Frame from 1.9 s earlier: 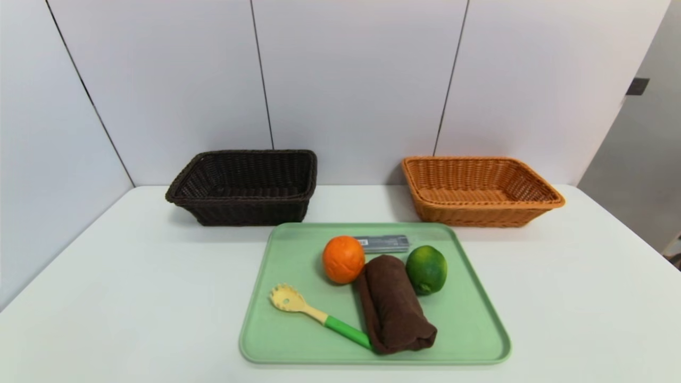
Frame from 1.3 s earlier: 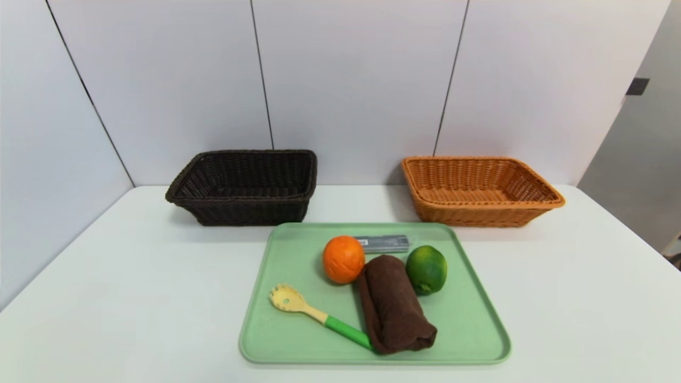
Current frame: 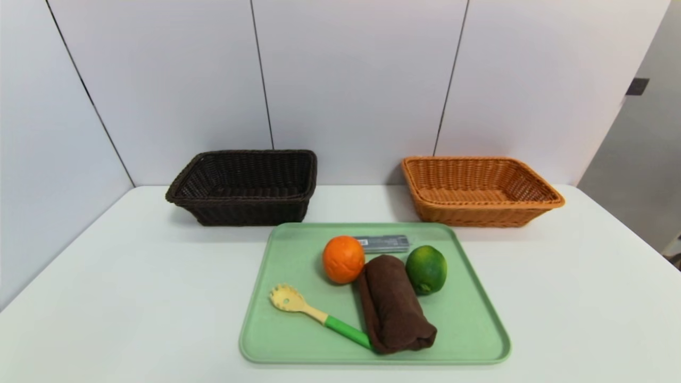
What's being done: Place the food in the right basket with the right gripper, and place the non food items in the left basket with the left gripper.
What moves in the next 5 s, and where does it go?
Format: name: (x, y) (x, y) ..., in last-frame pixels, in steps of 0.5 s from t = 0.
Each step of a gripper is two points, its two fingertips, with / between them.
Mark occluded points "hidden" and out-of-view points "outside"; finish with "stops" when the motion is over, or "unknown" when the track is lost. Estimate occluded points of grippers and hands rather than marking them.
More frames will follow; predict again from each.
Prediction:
robot's left gripper: outside outside/(58, 303) (110, 238)/(169, 240) (182, 233)/(236, 242) (228, 250)/(283, 261) (264, 232)/(311, 257) (295, 245)/(316, 299) (309, 269)/(310, 334) (326, 284)/(324, 350) (333, 292)/(329, 358) (335, 294)/(331, 358)
robot's right gripper: outside outside (603, 205)/(655, 195) (553, 217)/(599, 204) (517, 217)/(561, 205) (503, 219)/(545, 205) (500, 223)/(542, 210) (499, 231)/(539, 217) stops

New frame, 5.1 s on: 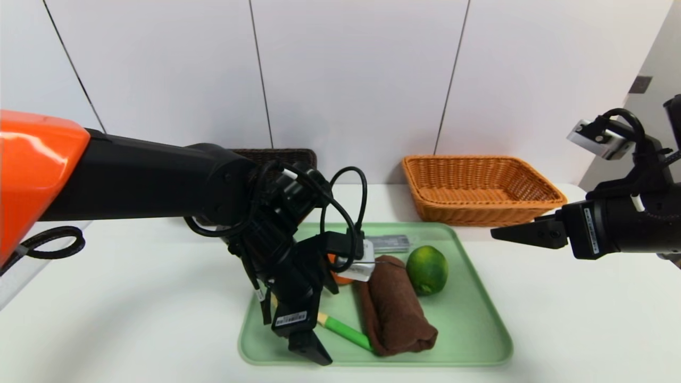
pasta spoon with green handle: (318, 316) (318, 316) (318, 316) (318, 316) (318, 316) (317, 317) (313, 320) (312, 315) (302, 311) (269, 237) (239, 172)
robot's left gripper: (335, 291)/(331, 355) (335, 291)/(331, 354) (336, 291)/(331, 354) (335, 289)/(330, 351) (335, 292)/(330, 354) (333, 301)/(330, 345) (330, 320)/(330, 324) (328, 314)/(327, 318) (311, 309)/(311, 314) (280, 252)/(281, 257) (243, 152)/(245, 155)

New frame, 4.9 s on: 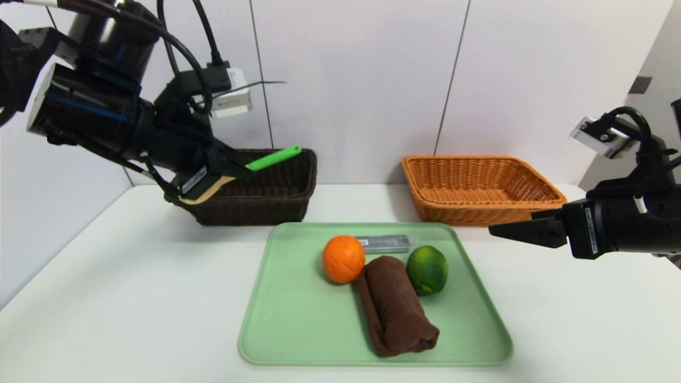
pasta spoon with green handle: (239, 173) (233, 161) (226, 148) (233, 158) (247, 185) (252, 196) stops
robot's left gripper: (248, 162)/(249, 166) (232, 128)/(233, 131) (238, 140)/(240, 142) (245, 154)/(247, 156) (246, 158)/(251, 165) (237, 144)/(255, 165) (250, 139)/(284, 157) (258, 155)/(304, 171) (196, 195)/(247, 223) (157, 213)/(212, 247) (154, 214)/(209, 248)
robot's right gripper: (496, 231)/(536, 217) (503, 227)/(543, 212) (509, 225)/(548, 210) (508, 226)/(548, 211) (508, 226)/(548, 211) (508, 226)/(548, 210) (512, 225)/(552, 209) (505, 220)/(544, 204) (441, 198)/(479, 182) (365, 215)/(405, 192) (332, 243)/(372, 210)

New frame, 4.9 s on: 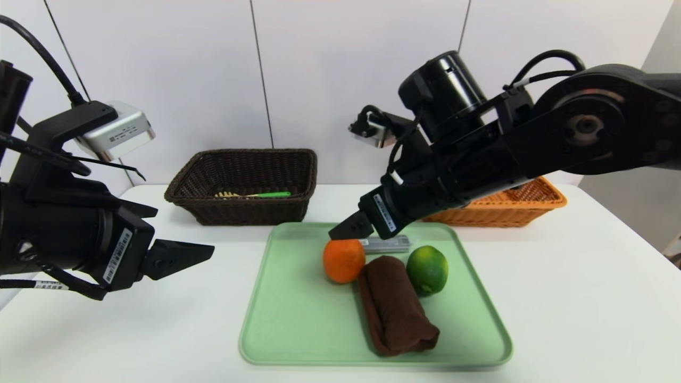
orange: (344, 260) (344, 260) (344, 260) (343, 261) (346, 253) (371, 189) (428, 150) (464, 164) (470, 182) (470, 188) (471, 188)
robot's right gripper: (335, 237)/(376, 207) (328, 256)/(364, 222) (324, 271)/(359, 237) (324, 278)/(356, 245) (330, 270)/(352, 247) (344, 201)/(371, 181) (420, 147)/(448, 135) (459, 170)/(485, 163) (456, 188)/(481, 182) (452, 188)/(484, 180) (460, 165)/(497, 156)

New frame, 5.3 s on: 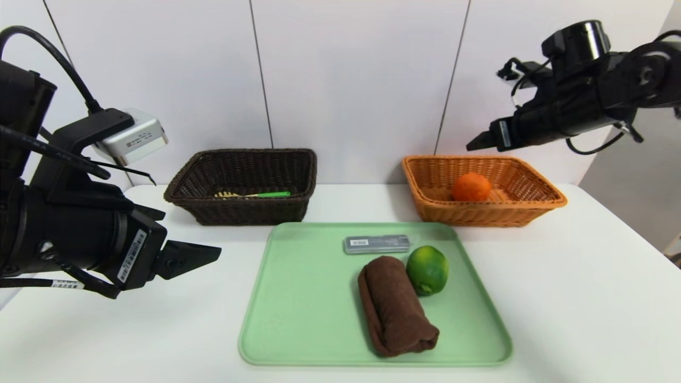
robot's left gripper: (163, 217)/(217, 249) (197, 209)/(250, 243) (253, 211)/(304, 243) (302, 226)/(360, 255) (327, 255)/(389, 276) (348, 264)/(413, 283) (358, 275)/(422, 295) (362, 279)/(424, 300) (362, 283)/(423, 304) (363, 287)/(423, 308) (377, 296)/(409, 308)
robot's right gripper: (475, 147)/(517, 138) (511, 159)/(559, 150) (518, 188)/(561, 174) (521, 202)/(562, 183) (512, 203)/(554, 185) (512, 210)/(554, 191) (514, 214)/(556, 195) (514, 214)/(556, 195) (515, 218)/(557, 199) stops

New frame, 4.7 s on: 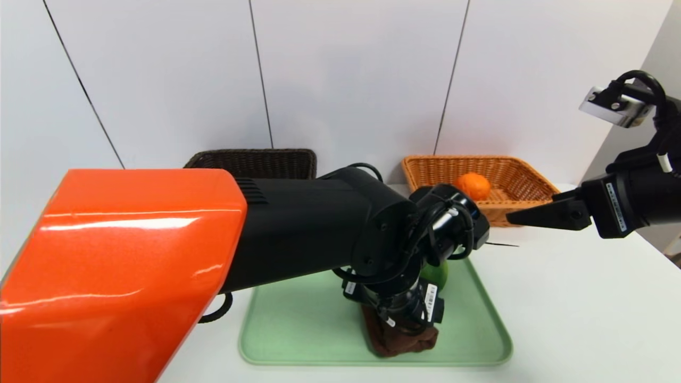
rolled brown towel: (396, 306) (393, 307) (369, 282) (332, 234) (291, 178) (265, 147) (271, 164) (277, 177) (281, 183) (282, 184) hidden
robot's left gripper: (365, 290)/(423, 310) (382, 297)/(402, 304) (361, 277)/(373, 281) (310, 211)/(321, 216) (261, 136)/(271, 139) (263, 144)/(273, 147) (269, 161)/(278, 164) (258, 161)/(288, 170) (245, 150)/(284, 161) (217, 143)/(269, 150) (238, 145)/(300, 149)

